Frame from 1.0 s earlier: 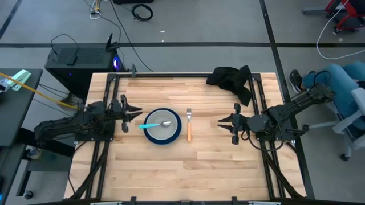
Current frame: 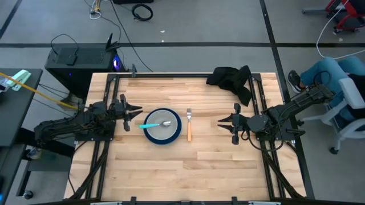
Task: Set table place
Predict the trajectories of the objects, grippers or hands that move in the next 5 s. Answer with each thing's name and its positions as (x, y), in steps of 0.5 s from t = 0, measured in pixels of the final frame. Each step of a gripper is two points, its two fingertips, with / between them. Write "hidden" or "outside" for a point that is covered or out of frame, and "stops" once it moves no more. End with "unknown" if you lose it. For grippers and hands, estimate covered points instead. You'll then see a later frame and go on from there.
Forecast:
robot's right gripper: (218, 125)/(218, 121) (218, 125)/(218, 121) (218, 119)/(218, 115) (263, 109)/(259, 104) (274, 98)/(272, 94) (243, 106)/(243, 102) (254, 98)/(254, 94) (239, 111)/(239, 108) (236, 116)/(235, 112) (230, 117)/(230, 114) (229, 119)/(229, 116)

